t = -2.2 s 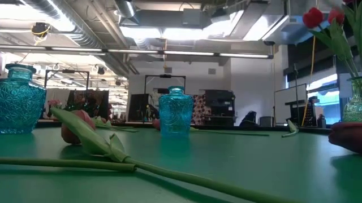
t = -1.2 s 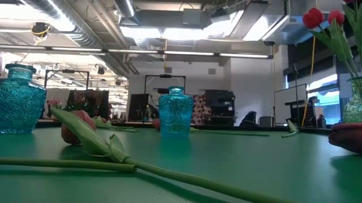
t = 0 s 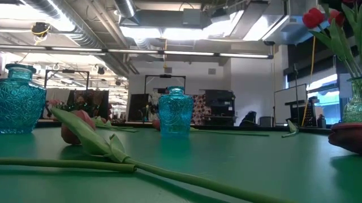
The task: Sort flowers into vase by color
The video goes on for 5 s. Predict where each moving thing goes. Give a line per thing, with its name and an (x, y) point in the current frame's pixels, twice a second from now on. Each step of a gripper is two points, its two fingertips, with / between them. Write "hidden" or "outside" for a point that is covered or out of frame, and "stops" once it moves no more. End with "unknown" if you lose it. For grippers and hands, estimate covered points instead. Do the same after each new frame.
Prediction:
red tulip: (343, 37) (345, 40) (349, 44) (346, 48) stops
robot's left gripper: outside outside outside outside (169, 34)/(177, 25) (127, 81)/(137, 78) (118, 104)/(128, 102) (101, 112)/(112, 111) (77, 114)/(88, 114) (77, 123)/(86, 122) (88, 123)/(96, 121)
robot's right gripper: (321, 0)/(321, 0) (333, 9)/(332, 10) (351, 31)/(346, 34) outside/(343, 23) outside outside outside outside outside outside outside

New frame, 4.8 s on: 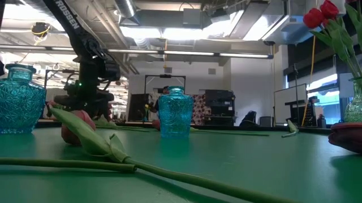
dark purple tulip: (107, 125) (109, 124) (107, 122) (109, 83) (123, 36) (134, 23) (165, 17) (171, 24) (164, 32) (155, 39) (152, 41)
robot's left gripper: (81, 124)/(90, 122) (86, 121)/(93, 119) (82, 128)/(87, 126) (95, 105)/(96, 104) (133, 42)/(133, 41) outside outside outside (171, 16)/(173, 11) (158, 23)/(161, 12) (147, 22)/(154, 12)

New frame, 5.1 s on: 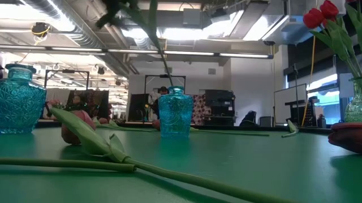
dark purple tulip: (97, 123) (97, 123) (97, 123) (97, 123) (97, 123) (97, 123) (97, 124) (100, 111) (120, 48) (142, 11) (168, 14)
robot's left gripper: (136, 35)/(145, 27) (101, 92)/(112, 88) (83, 103)/(95, 101) (80, 104)/(91, 101) (79, 104)/(91, 101) (80, 121)/(91, 119) (85, 129)/(94, 126) (97, 109)/(98, 109) (128, 38)/(128, 38) outside outside

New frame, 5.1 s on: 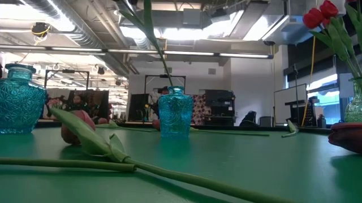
dark purple tulip: (173, 15) (174, 20) (180, 24) (177, 28) (169, 33) (162, 32) (156, 28) (169, 19) (172, 17) (182, 19) (182, 25)
robot's left gripper: outside outside outside (190, 10)/(190, 10) (173, 11)/(175, 4) outside outside outside outside outside outside
robot's right gripper: outside outside outside outside outside (251, 27)/(269, 34) (260, 46)/(279, 51) (266, 28)/(285, 35) (269, 18)/(286, 28) (278, 17)/(297, 25) (283, 13)/(302, 21)

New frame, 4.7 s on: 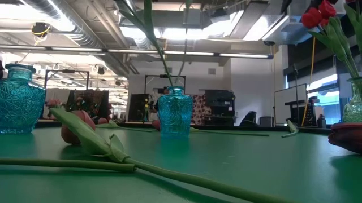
dark purple tulip: (187, 20) (180, 28) (173, 36) (166, 43) (157, 49) (153, 55) (151, 58) stops
robot's left gripper: outside outside (179, 18)/(180, 14) (160, 25)/(162, 18) (146, 28)/(146, 20) (126, 35)/(125, 28) (109, 35)/(107, 27) (87, 32)/(84, 23) outside outside outside
robot's right gripper: (281, 14)/(301, 23) (285, 12)/(304, 21) (286, 11)/(305, 20) (285, 11)/(304, 20) (285, 10)/(304, 20) (282, 18)/(302, 28) (276, 36)/(296, 44) (276, 42)/(297, 49) (251, 40)/(269, 49) (238, 67)/(257, 74) (260, 85)/(282, 88)

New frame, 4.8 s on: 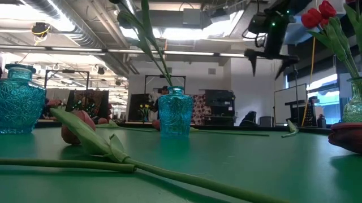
tulip with pale green leaves: (292, 129) (292, 129) (292, 129) (295, 129) (290, 125) (265, 92) (239, 40) (213, 12) (191, 8) (180, 10) (178, 14)
robot's right gripper: (253, 77)/(274, 80) (269, 99)/(293, 99) (275, 116)/(300, 116) (292, 137)/(309, 138) (291, 134)/(297, 135) (262, 103)/(262, 103) (235, 47)/(236, 48) outside outside outside outside

